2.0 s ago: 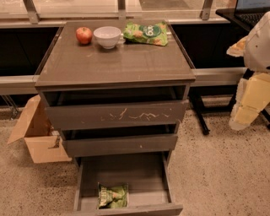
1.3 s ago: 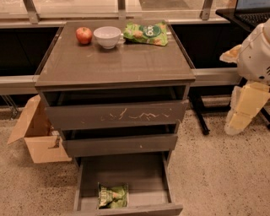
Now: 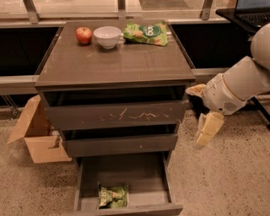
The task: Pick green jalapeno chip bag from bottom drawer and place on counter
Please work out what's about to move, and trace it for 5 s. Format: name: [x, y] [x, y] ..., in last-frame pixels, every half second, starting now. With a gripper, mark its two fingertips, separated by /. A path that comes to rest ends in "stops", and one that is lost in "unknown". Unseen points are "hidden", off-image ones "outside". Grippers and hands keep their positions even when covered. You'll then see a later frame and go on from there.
robot gripper: [186, 91]/[197, 148] [173, 101]/[186, 153] [158, 114]/[173, 162] [152, 122]/[166, 169] [145, 131]/[159, 175] [139, 139]/[153, 182] [134, 148]/[148, 189] [131, 154]/[145, 193] [129, 161]/[143, 197] [126, 166]/[141, 200] [122, 167]/[136, 200]

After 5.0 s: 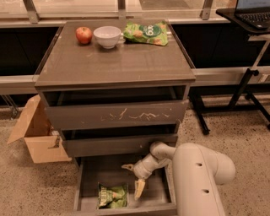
robot gripper: [122, 167]/[136, 200] [118, 168]/[129, 203] [117, 169]/[125, 205] [117, 170]/[123, 205] [116, 172]/[120, 206] [114, 179]/[115, 199] [113, 184]/[114, 194] [113, 185]/[113, 192] [113, 186]/[113, 192] [115, 187]/[115, 192] [117, 185]/[118, 191]

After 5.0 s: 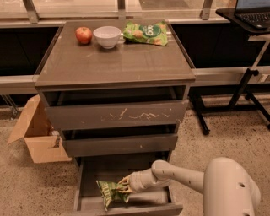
green jalapeno chip bag: [113, 193] [112, 192] [111, 190] [111, 188] [112, 182] [113, 175] [115, 162] [117, 154] [119, 145] [120, 129] [122, 113]
robot gripper: [117, 185]/[118, 191] [117, 183]/[118, 190] [116, 182]/[117, 189] [116, 179]/[117, 186] [117, 173]/[118, 181] [118, 165]/[120, 173] [121, 152]/[123, 161] [123, 143]/[125, 152] [125, 134]/[127, 143] [128, 117]/[130, 127] [130, 101]/[133, 112]

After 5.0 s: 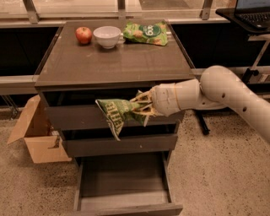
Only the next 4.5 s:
green jalapeno chip bag: [122, 113] [123, 109] [124, 104] [130, 83] [136, 60] [138, 46] [138, 43] [137, 42] [138, 39] [141, 44]
robot gripper: [130, 101]/[133, 112] [130, 95]/[133, 106] [131, 90]/[134, 101] [137, 68]/[140, 80] [143, 45]/[145, 57] [147, 33]/[148, 45] [146, 31]/[146, 43] [145, 29]/[144, 40] [146, 27]/[145, 38] [145, 30]/[146, 41]

